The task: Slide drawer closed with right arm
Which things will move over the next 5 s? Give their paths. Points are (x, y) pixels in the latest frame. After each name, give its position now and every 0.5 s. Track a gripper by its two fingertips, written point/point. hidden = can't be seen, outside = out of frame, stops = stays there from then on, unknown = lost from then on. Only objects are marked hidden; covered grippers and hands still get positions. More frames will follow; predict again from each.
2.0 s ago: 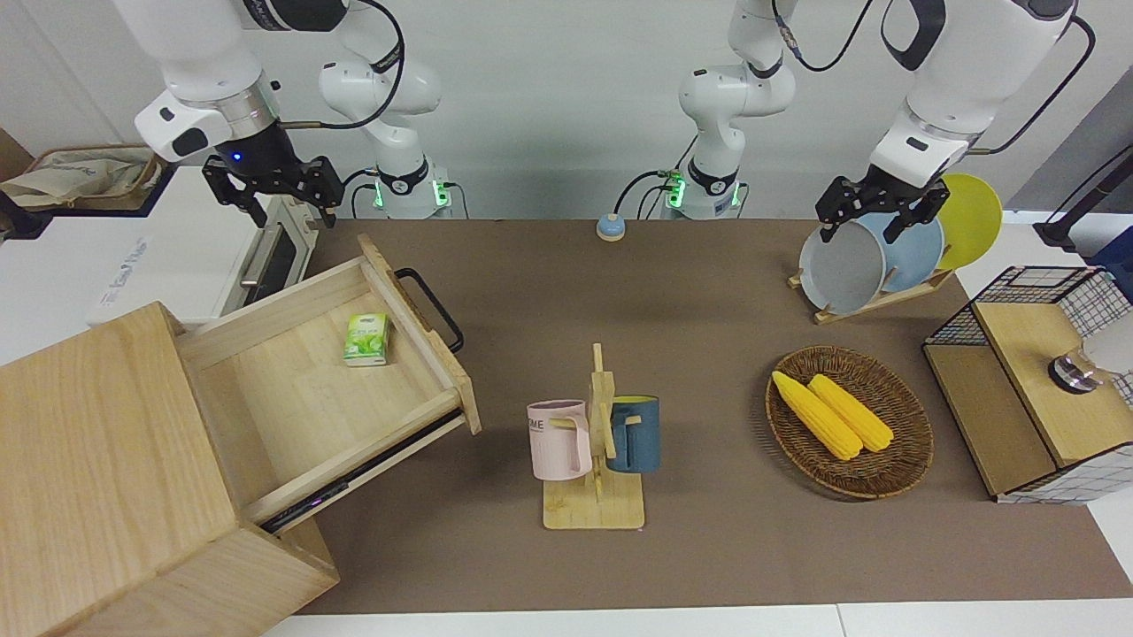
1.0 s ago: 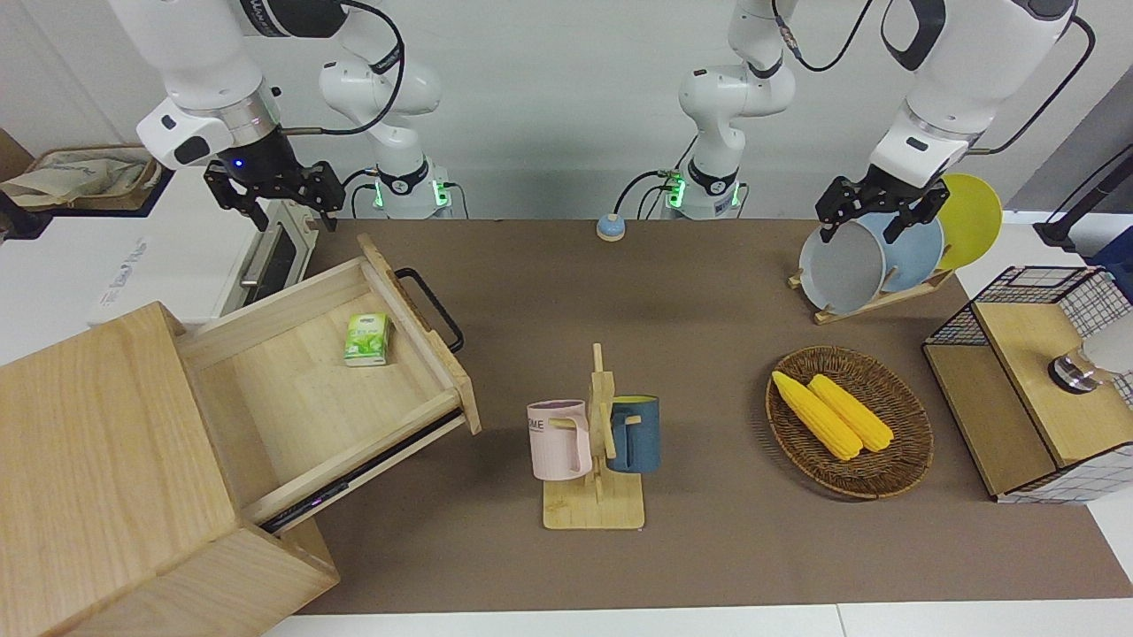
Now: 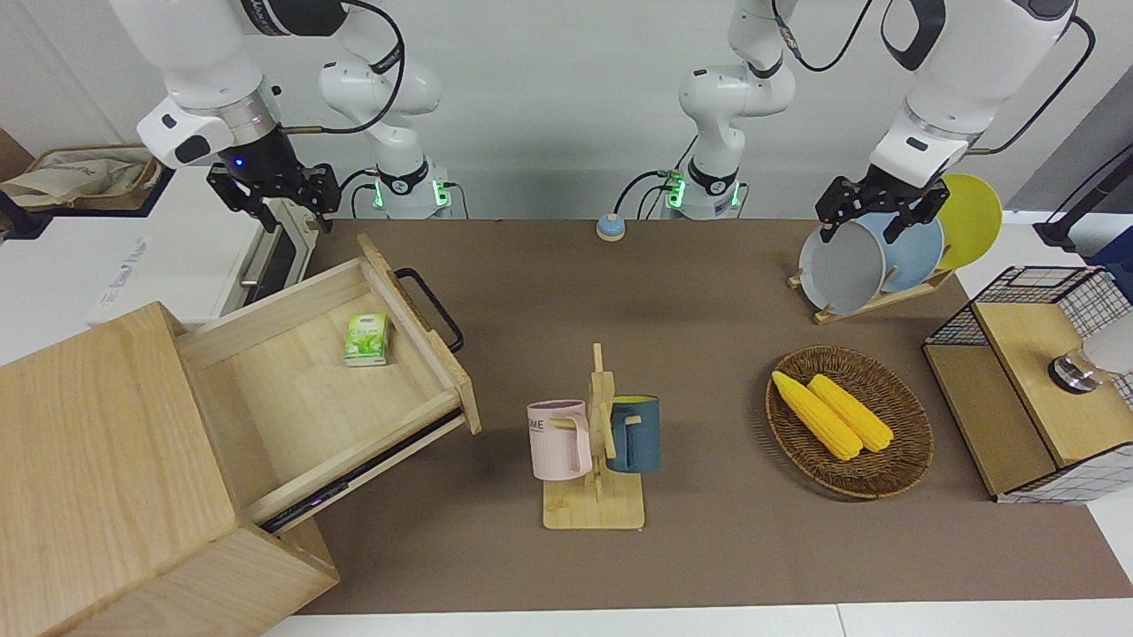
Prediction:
wooden drawer with black handle: (320, 382) (320, 382) (320, 382) (320, 382) (320, 382) (320, 382) (320, 382) (320, 382) (320, 382) (315, 385) (280, 403)
small green box: (366, 340) (366, 340) (366, 340) (366, 340) (366, 340) (366, 340) (366, 340) (366, 340) (366, 340) (361, 342) (325, 360)
left gripper: (271, 230)/(328, 230) (299, 231)/(308, 231) (299, 227)/(308, 227) (352, 215)/(361, 215) (405, 204)/(414, 204) (467, 227)/(476, 227) (489, 270)/(498, 270) (489, 305)/(498, 305) (469, 336)/(478, 336) (444, 353)/(453, 353) (408, 367)/(417, 367)

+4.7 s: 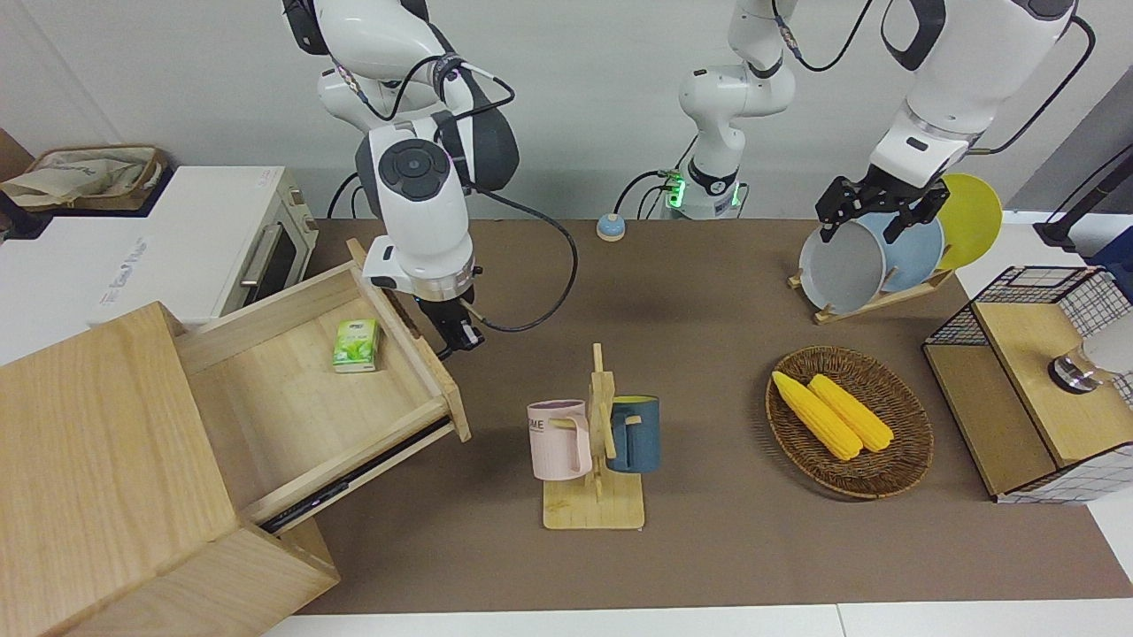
wooden drawer with black handle: (310, 387) (253, 417) (221, 434) (190, 450) (166, 462) (143, 473) stops
small green box: (356, 345) (298, 373) (264, 390) (232, 406) hidden hidden hidden hidden hidden hidden hidden
left gripper: (437, 357)/(446, 357) (383, 376)/(391, 376) (347, 380)/(356, 380) (312, 384)/(321, 384) (285, 387)/(294, 387) (259, 391)/(267, 391) (285, 387)/(294, 387) (315, 382)/(324, 382) (345, 370)/(354, 370) (360, 307)/(370, 307) (339, 267)/(353, 267)

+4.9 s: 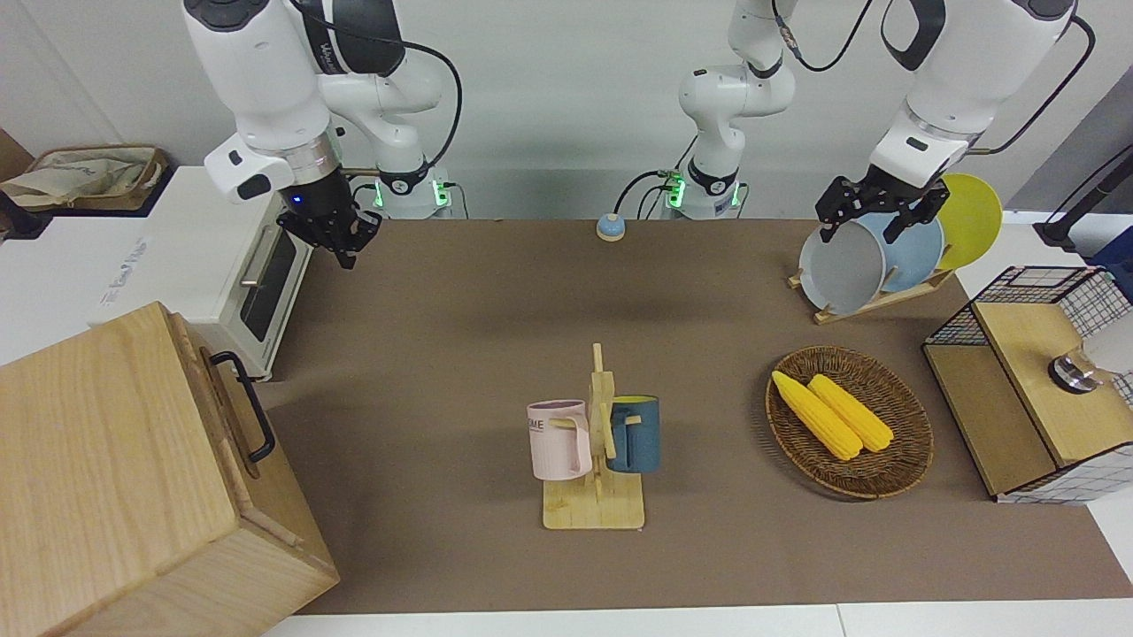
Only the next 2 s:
left gripper: (342, 267)/(352, 267) (321, 265)/(354, 266) (301, 263)/(357, 265) (294, 257)/(362, 261) (296, 250)/(365, 253)

